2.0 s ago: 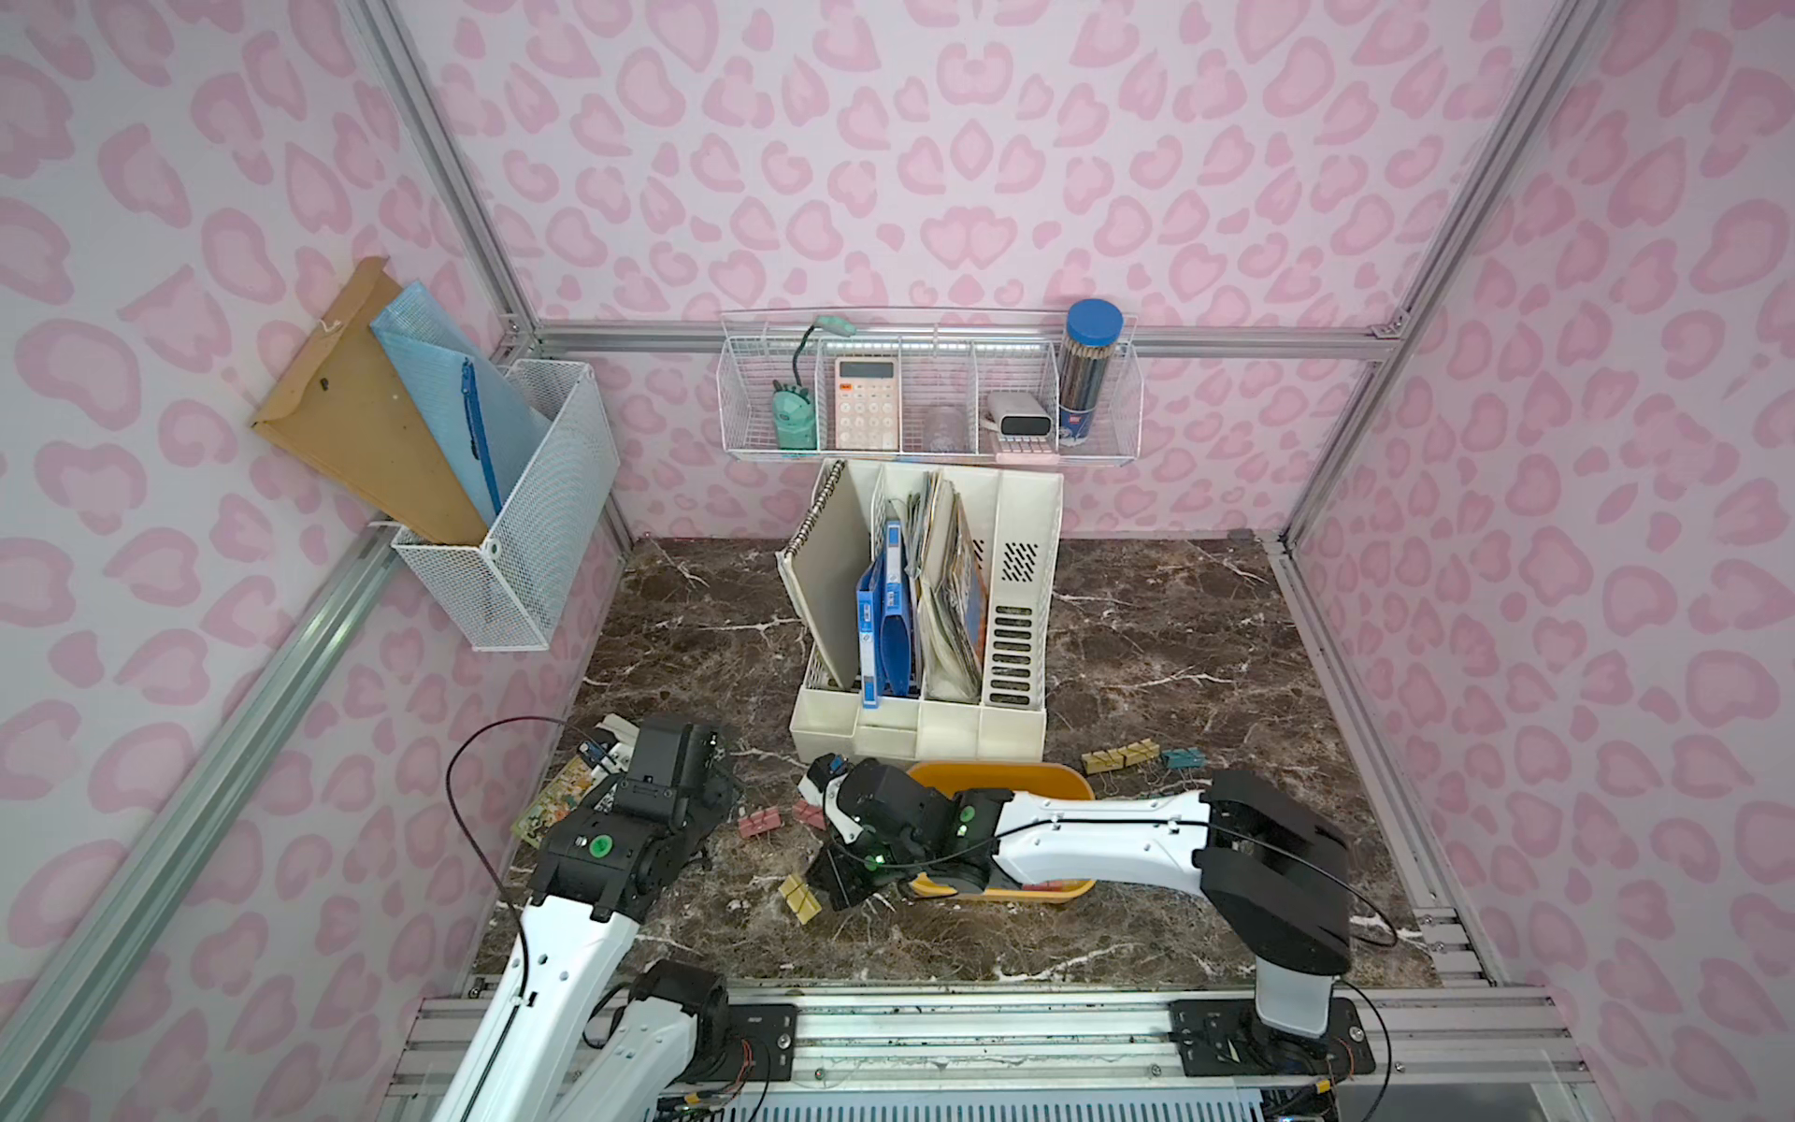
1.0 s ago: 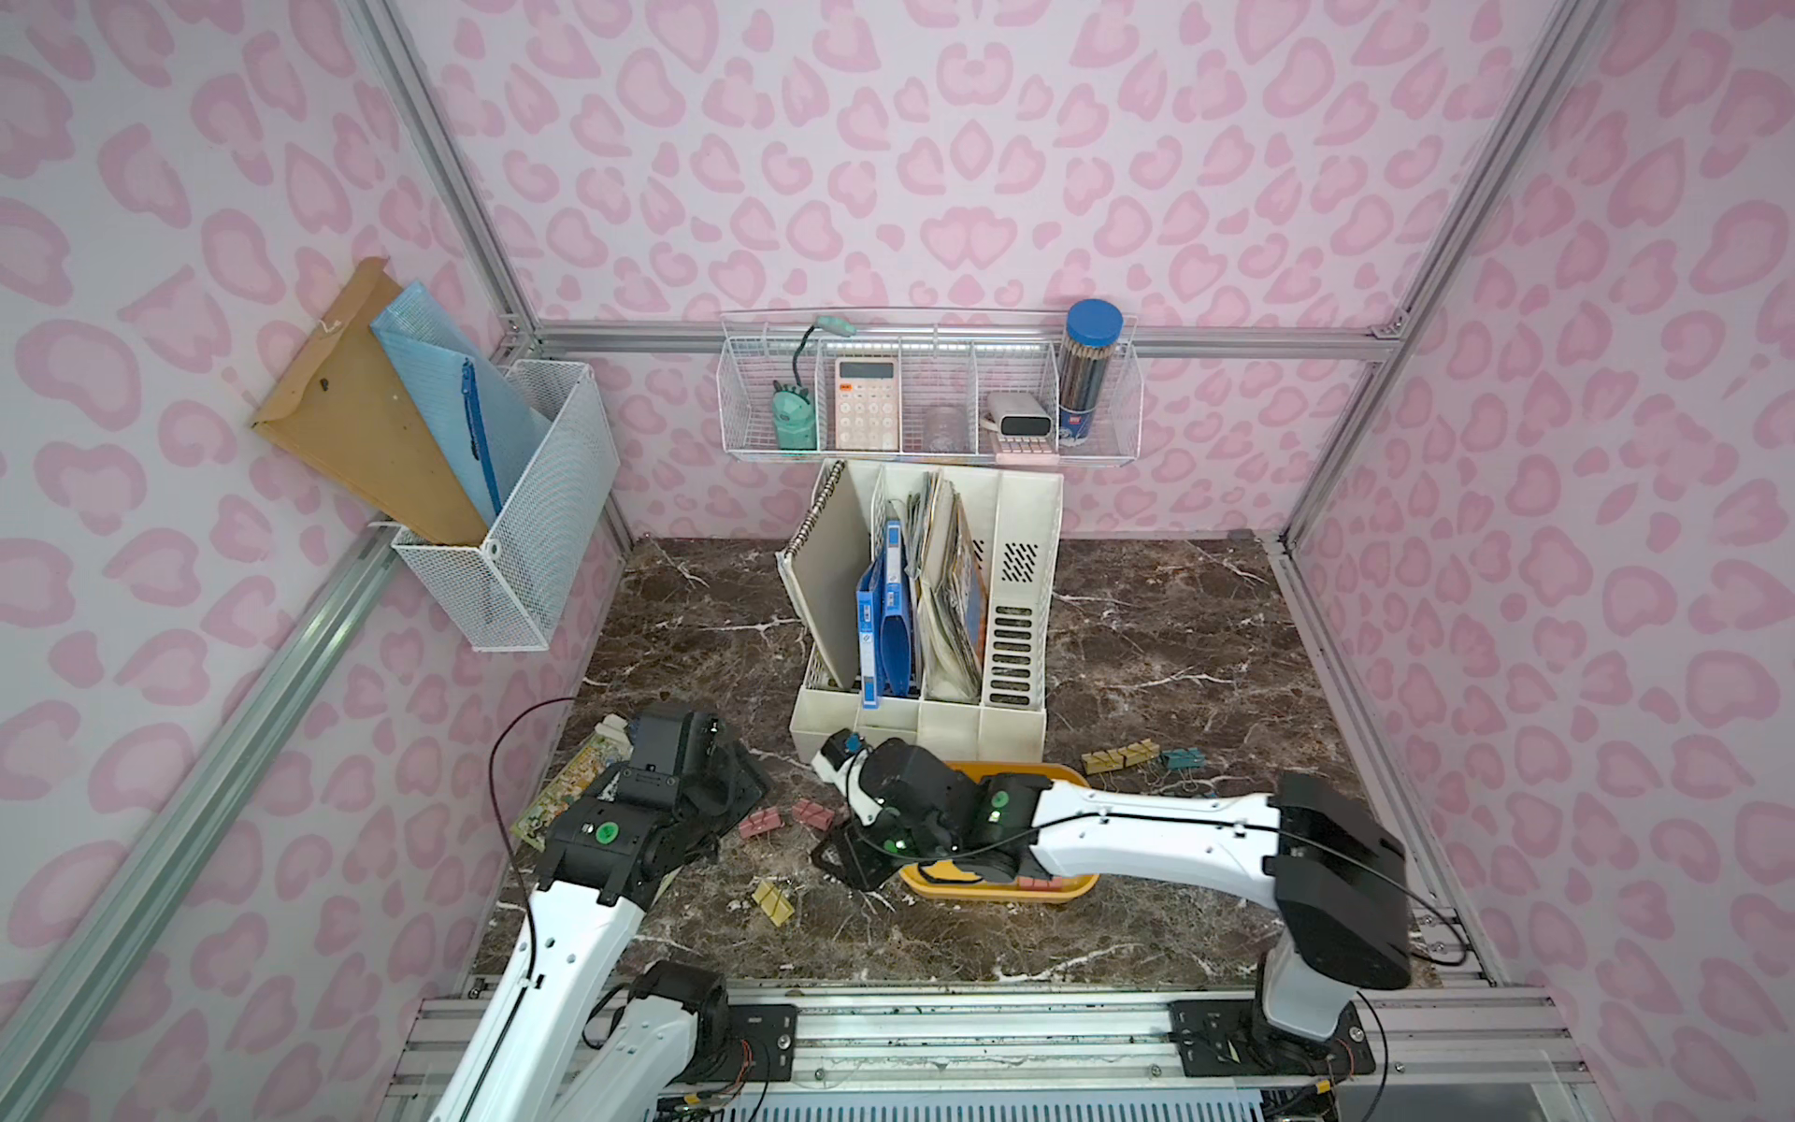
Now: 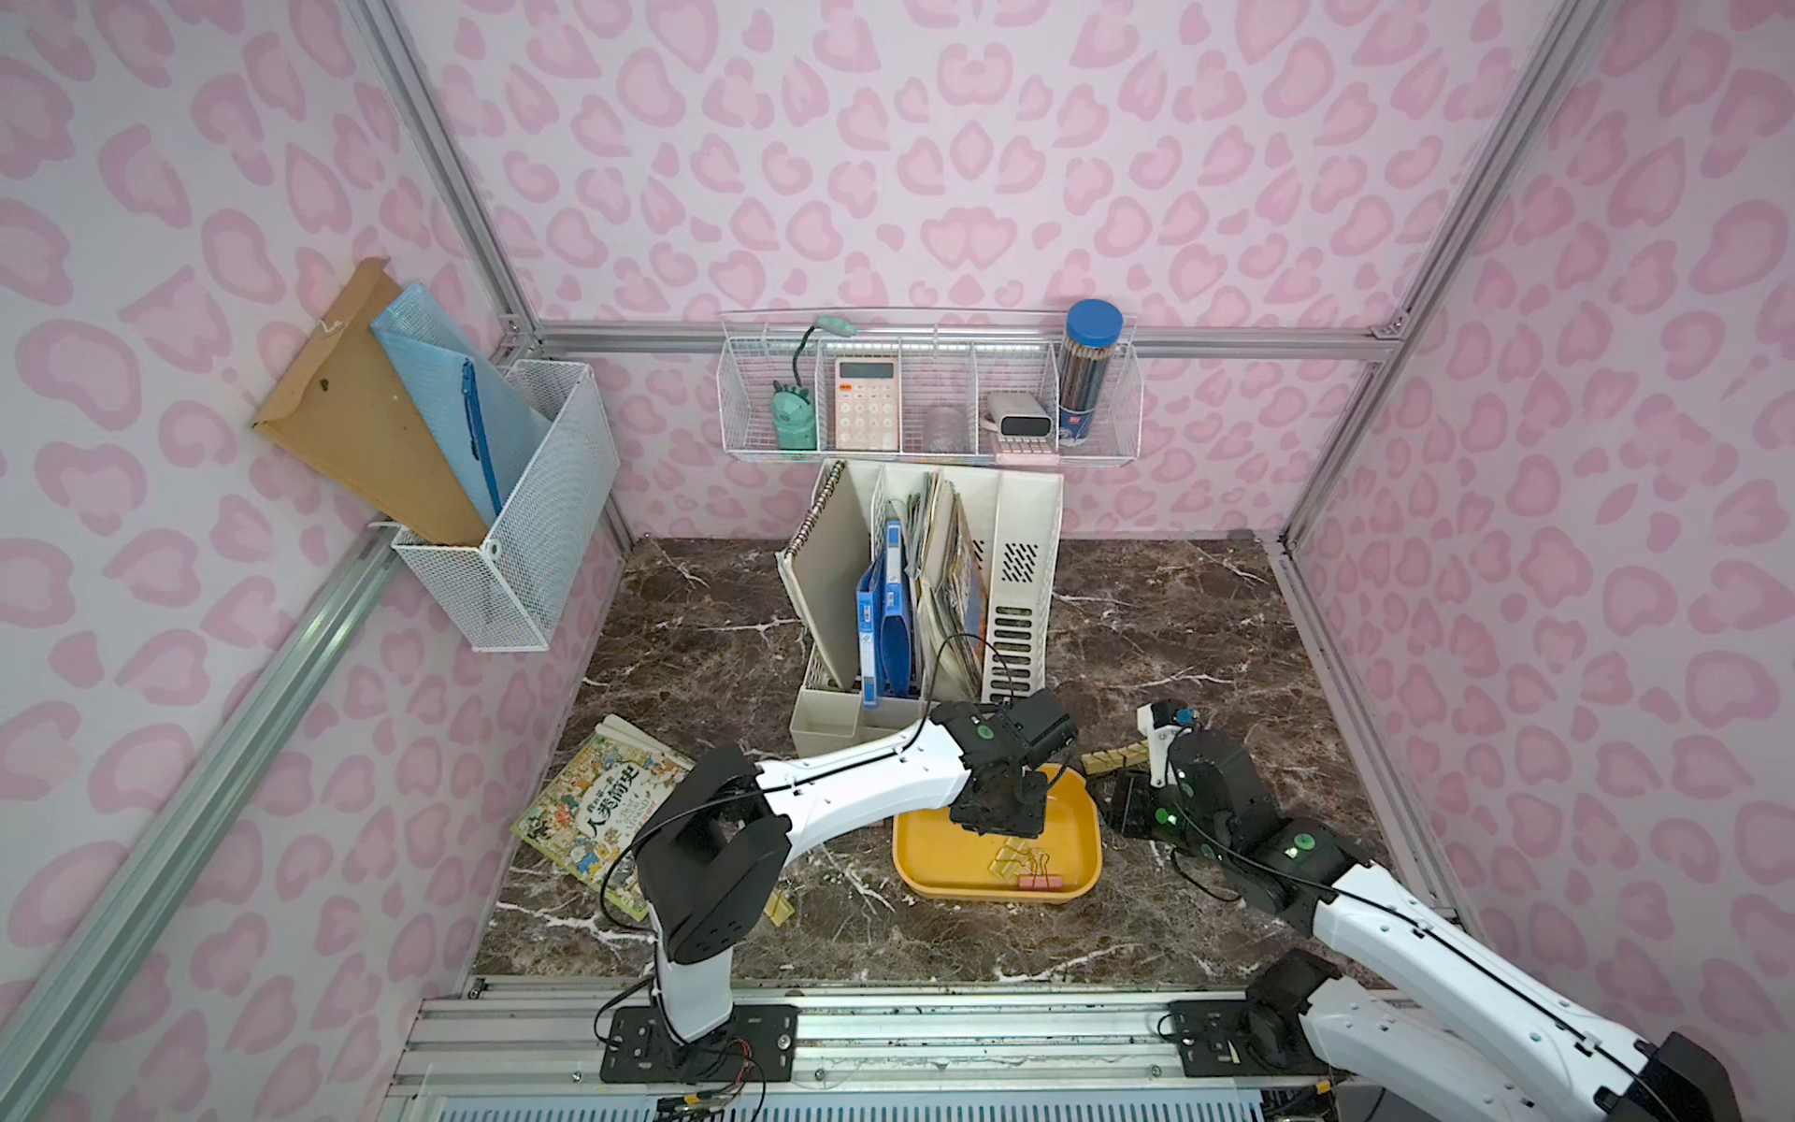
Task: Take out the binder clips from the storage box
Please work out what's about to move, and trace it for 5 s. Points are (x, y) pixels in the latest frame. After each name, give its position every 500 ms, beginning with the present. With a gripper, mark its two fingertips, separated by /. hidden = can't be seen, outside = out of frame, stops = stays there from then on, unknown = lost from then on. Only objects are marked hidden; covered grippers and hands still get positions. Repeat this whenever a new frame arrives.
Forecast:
yellow binder clip: (1007, 858) (1007, 858) (996, 864) (987, 861) (979, 861) (968, 856) hidden hidden hidden (847, 881) hidden
robot's left gripper: (1003, 814)/(1033, 817) (1011, 841)/(1042, 849) (1004, 845)/(1022, 851) (997, 842)/(1004, 844) (980, 843)/(986, 845) (974, 829)/(976, 830) (915, 790)/(917, 790) (804, 830)/(805, 829) (820, 878)/(821, 877) (832, 885)/(837, 878) (820, 889)/(842, 864)
robot's right gripper: (1088, 783)/(1111, 786) (1081, 785)/(1104, 788) (1073, 790)/(1096, 794) (1070, 791)/(1094, 794) (1069, 789)/(1094, 793) (1067, 783)/(1092, 786) (1039, 787)/(1062, 787) (1012, 795)/(1037, 791) (1002, 797)/(1028, 793) (1002, 800)/(1029, 795) (1010, 829)/(1039, 820)

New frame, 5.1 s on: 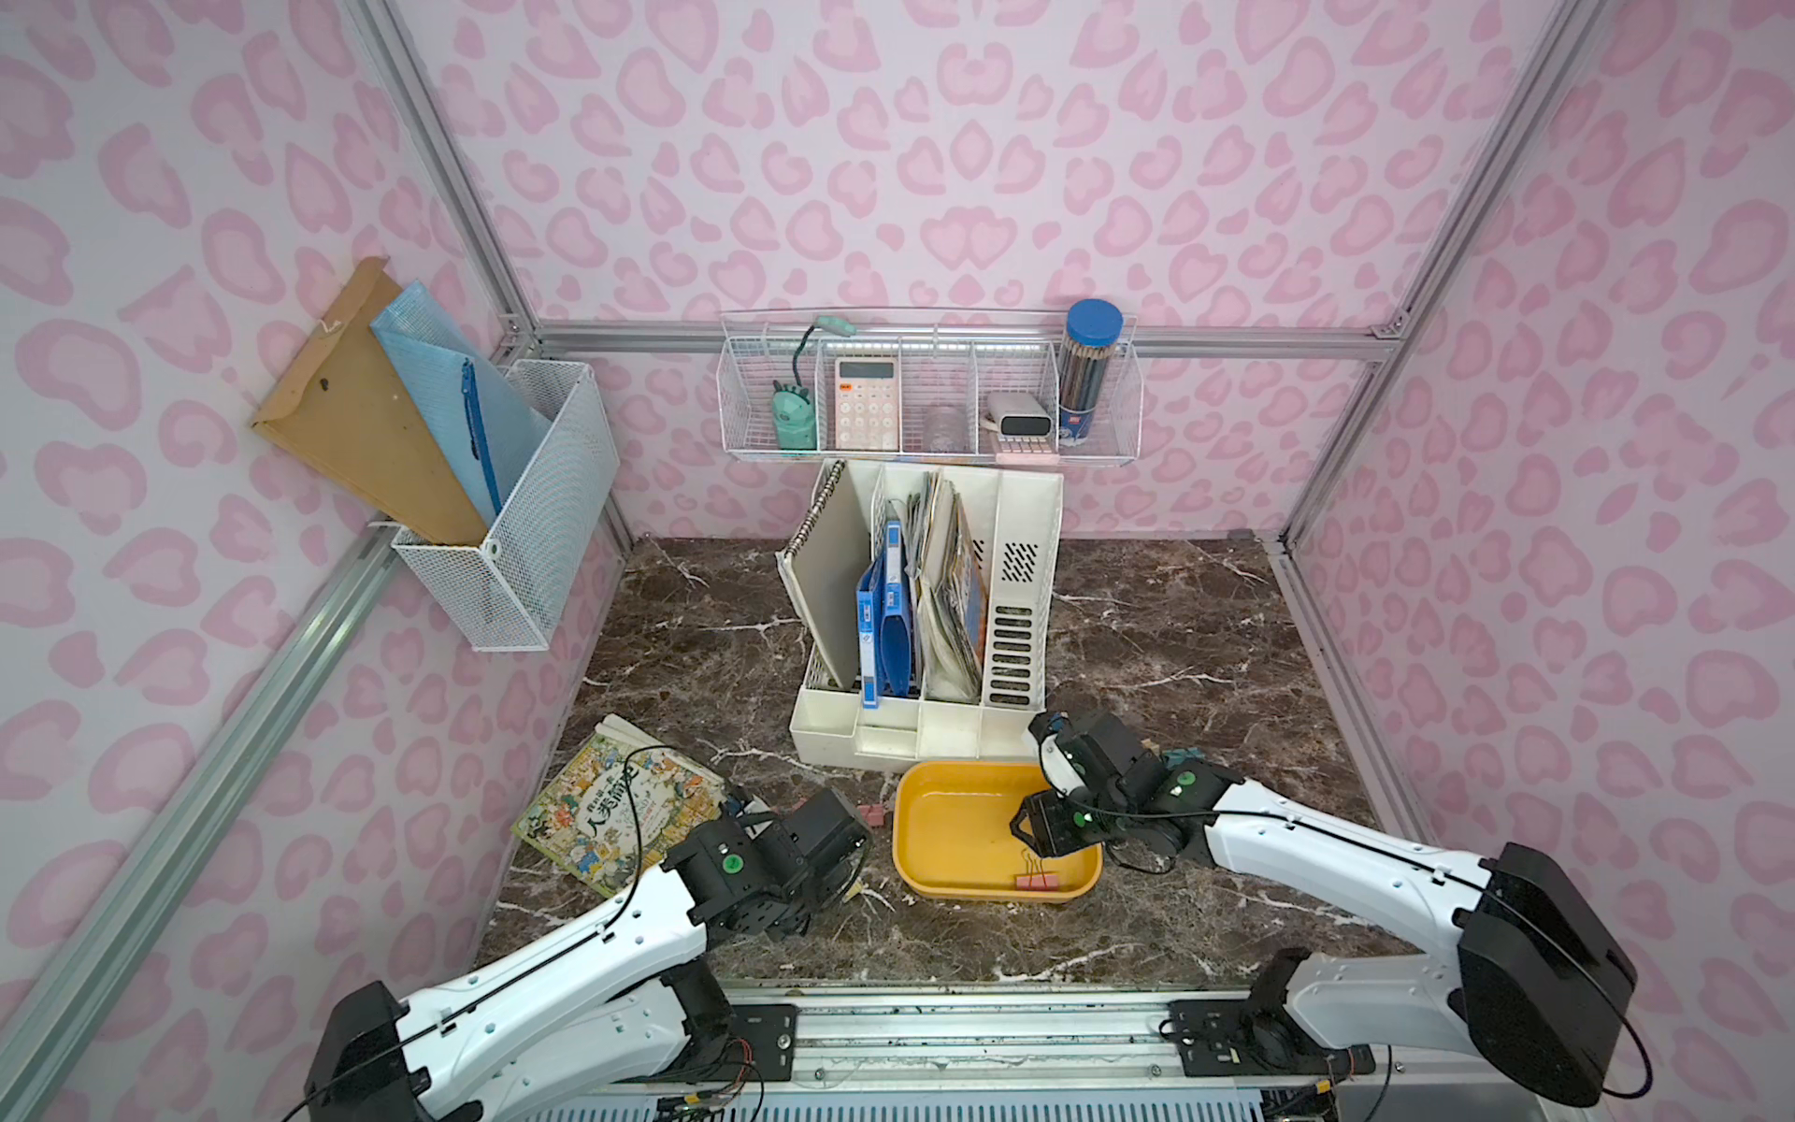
pink binder clip: (1035, 875) (1035, 875) (1035, 875) (1036, 876) (1036, 874) (1018, 855) (962, 839) (906, 879) (886, 896) (879, 902) (874, 907)
robot's left gripper: (812, 888)/(836, 864) (882, 788)/(916, 780) (1007, 795)/(1040, 799) (1031, 838)/(1058, 843) (1047, 847)/(1047, 847) (1036, 822)/(1038, 822) (967, 803)/(968, 803) (899, 859)/(901, 859) (884, 882)/(886, 882) (867, 871)/(868, 871) (835, 885)/(836, 885)
robot's right gripper: (1012, 828)/(1041, 819) (1064, 787)/(1097, 784) (1104, 778)/(1135, 782) (1100, 788)/(1130, 791) (1095, 793)/(1125, 797) (1092, 784)/(1122, 787) (1087, 784)/(1116, 788) (1074, 780)/(1104, 784) (1066, 777)/(1098, 780) (1075, 780)/(1111, 786) (1068, 803)/(1095, 806)

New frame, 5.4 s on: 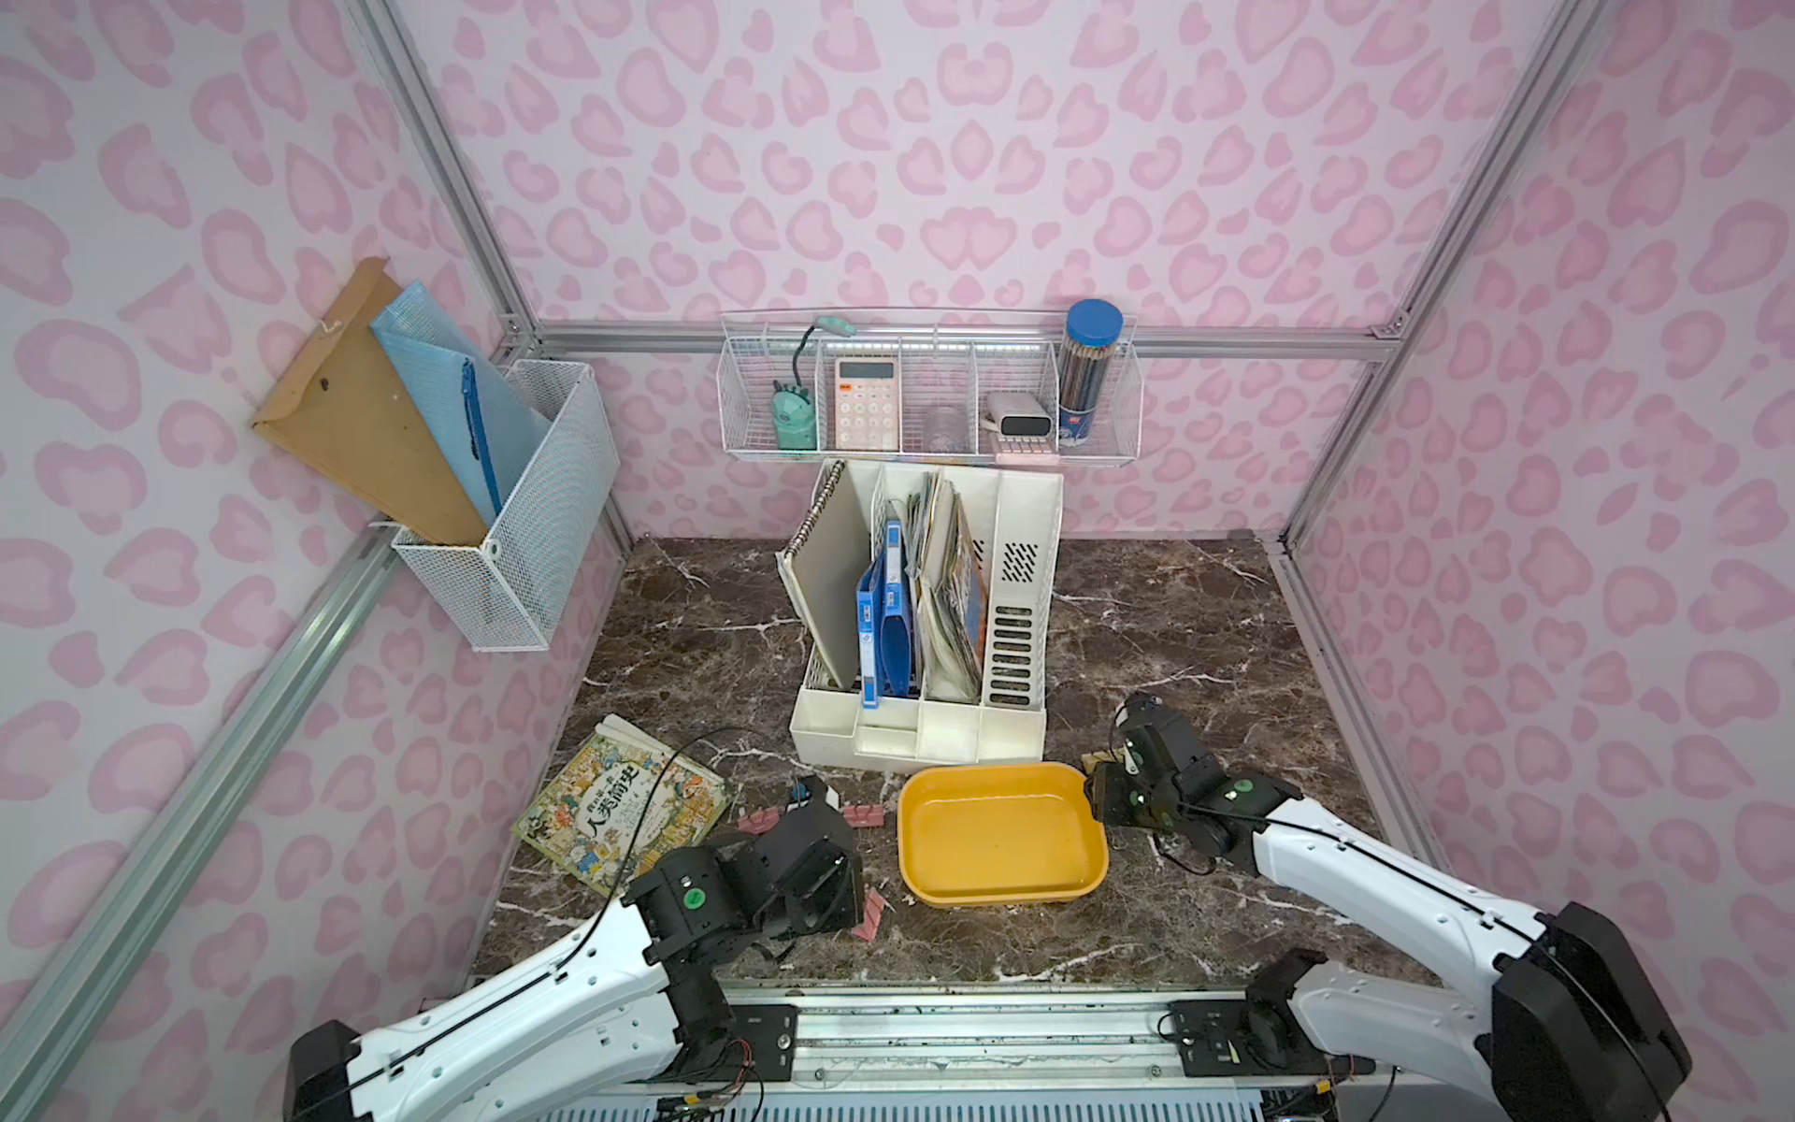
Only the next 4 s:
robot's left gripper: (866, 892)/(867, 892) (884, 893)/(886, 892) (901, 884)/(903, 884) (863, 878)/(887, 871) (758, 775)/(819, 757) (668, 741)/(738, 697) (653, 741)/(721, 709) (662, 716)/(729, 696) (657, 703)/(723, 681)
robot's right gripper: (1085, 787)/(1116, 790) (1078, 764)/(1113, 767) (1077, 763)/(1113, 765) (1119, 728)/(1160, 734) (1231, 698)/(1298, 728) (1249, 688)/(1322, 712) (1192, 683)/(1263, 685) stops

